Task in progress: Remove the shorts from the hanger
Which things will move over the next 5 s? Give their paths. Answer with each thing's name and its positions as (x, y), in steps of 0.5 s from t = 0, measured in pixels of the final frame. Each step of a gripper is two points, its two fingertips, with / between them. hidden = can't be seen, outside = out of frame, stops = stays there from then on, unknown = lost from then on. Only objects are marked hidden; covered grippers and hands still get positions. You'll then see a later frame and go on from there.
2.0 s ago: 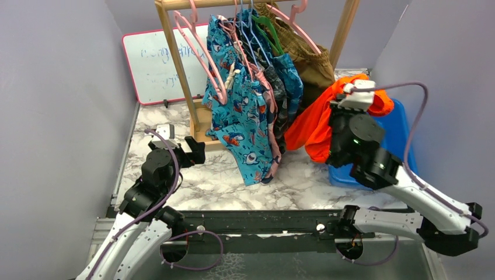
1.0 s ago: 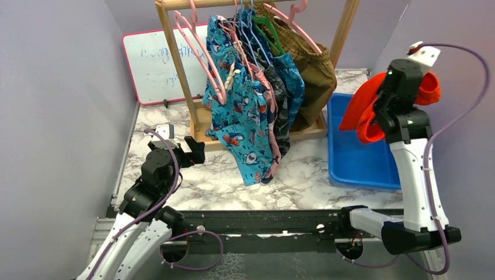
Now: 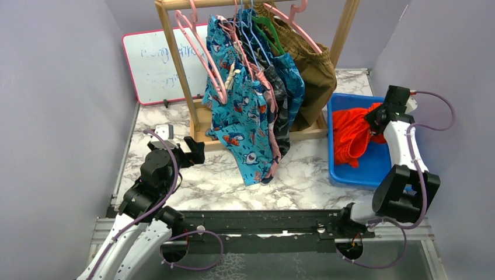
robot's right gripper: (368, 119)/(369, 122) (353, 121)/(356, 125) (342, 117)/(357, 125) (347, 119)/(353, 123) (344, 118)/(353, 123) (331, 123)/(343, 126) (313, 149)/(318, 147) (272, 187)/(278, 180) (256, 154)/(266, 147) (254, 138)/(267, 131) (250, 113)/(264, 108)

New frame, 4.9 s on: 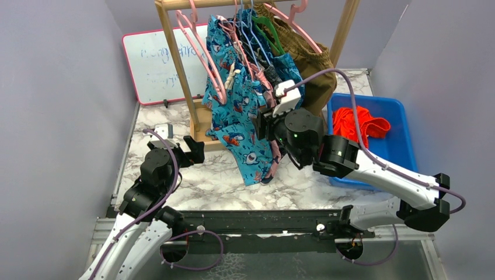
blue shark-print shorts: (237, 109) (236, 108) (235, 108) (234, 107) (233, 106) (232, 103) (232, 100) (237, 112) (245, 133) (252, 152) (257, 163)
pink wire hanger: (239, 48) (237, 48) (235, 47) (233, 46) (231, 43) (229, 41) (230, 38) (235, 58) (250, 107) (264, 141) (272, 154)
robot's right gripper: (252, 117)/(266, 111) (249, 96)/(261, 91) (242, 93)/(252, 88) (239, 78)/(246, 75) (239, 70)/(239, 70) (238, 64)/(238, 64) (244, 64)/(245, 64) (246, 82)/(246, 82) (271, 130)/(271, 129) (289, 163)/(289, 163) (296, 179)/(296, 179)

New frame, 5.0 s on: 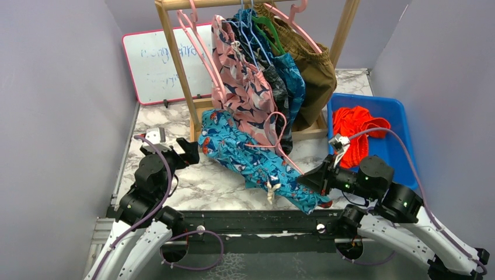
blue shark-print shorts: (257, 162) (254, 168) (251, 170) (248, 173) (244, 174) (240, 175) (239, 175) (236, 174) stops
pink wire hanger: (272, 153) (270, 165) (258, 169) (252, 167) (243, 164) (235, 160) (233, 160) (224, 156) (220, 158) (218, 157) (216, 154)
robot's left gripper: (172, 146)/(196, 141) (170, 146)/(193, 141) (170, 146)/(194, 141) (182, 145)/(205, 144) (231, 148)/(243, 157) (239, 146)/(244, 150) (239, 144)/(239, 144) (222, 138)/(222, 138) (218, 139)/(218, 139) (215, 140)/(216, 140) (206, 135)/(206, 135)
robot's right gripper: (296, 178)/(296, 178) (296, 189)/(296, 189) (288, 187)/(288, 187) (282, 184)/(282, 184) (268, 179)/(268, 179) (260, 178)/(261, 178) (260, 179)/(260, 178) (260, 169)/(269, 162) (265, 167)/(274, 162) (261, 168)/(262, 168) (281, 161)/(281, 161)

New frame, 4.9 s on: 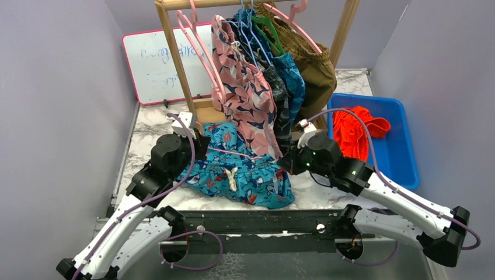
pink wire hanger: (217, 154) (216, 152) (218, 155) (222, 161) (225, 163) (232, 158) (244, 141) (251, 113) (247, 76) (235, 47) (223, 38)
robot's left gripper: (208, 136)/(208, 136) (198, 133)/(198, 133) (208, 134)/(208, 134) (217, 138)/(217, 138) (221, 139)/(221, 139) (216, 135)/(231, 139) (200, 139)/(221, 143) (185, 139)/(209, 140) stops
robot's right gripper: (278, 161)/(278, 161) (282, 162)/(282, 162) (271, 164)/(275, 162) (273, 165)/(282, 158) (265, 180)/(268, 177) (272, 174)/(272, 174) (283, 169)/(284, 169) (289, 145)/(289, 145) (282, 116)/(282, 116) (266, 88)/(266, 88) (243, 83)/(243, 83)

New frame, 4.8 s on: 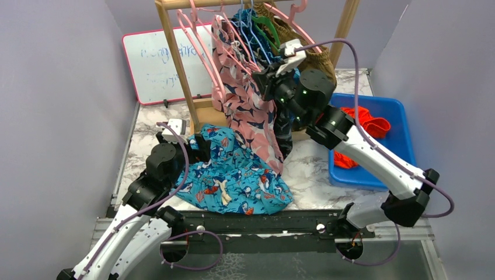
blue shark-print shorts: (231, 179) (231, 179) (231, 179) (231, 179) (231, 179) (231, 179) (230, 180) (235, 179) (242, 183) (248, 190) (249, 191)
pink wire hanger: (227, 35) (217, 43) (207, 51) (201, 54) (199, 54) (200, 55) (202, 54) (204, 54) (206, 54) stops
robot's left gripper: (185, 138)/(209, 140) (184, 138)/(209, 140) (181, 138)/(206, 138) (172, 139)/(197, 136) (166, 140)/(191, 135) stops
robot's right gripper: (252, 74)/(252, 74) (240, 88)/(243, 86) (251, 113)/(265, 105) (236, 173)/(244, 154) (226, 191)/(232, 169) (220, 185)/(227, 165) (226, 187)/(228, 181) (227, 173)/(227, 173) (242, 160)/(242, 160) (241, 182)/(249, 174) (238, 191)/(254, 176)

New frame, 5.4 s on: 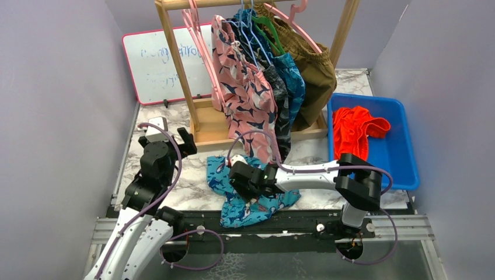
blue shark-print shorts: (249, 192) (249, 192) (279, 172) (298, 152) (313, 134) (339, 122) (367, 126) (367, 152) (367, 155) (367, 155) (369, 159)
robot's right gripper: (245, 195)/(252, 188) (250, 191)/(251, 189) (285, 169)/(286, 168) (307, 151)/(310, 150) (323, 136)/(325, 136) (358, 107)/(360, 108) (383, 121)/(385, 122) (387, 150)/(389, 152) (384, 158)/(391, 167) (390, 128)/(401, 141) (371, 151)/(381, 160)

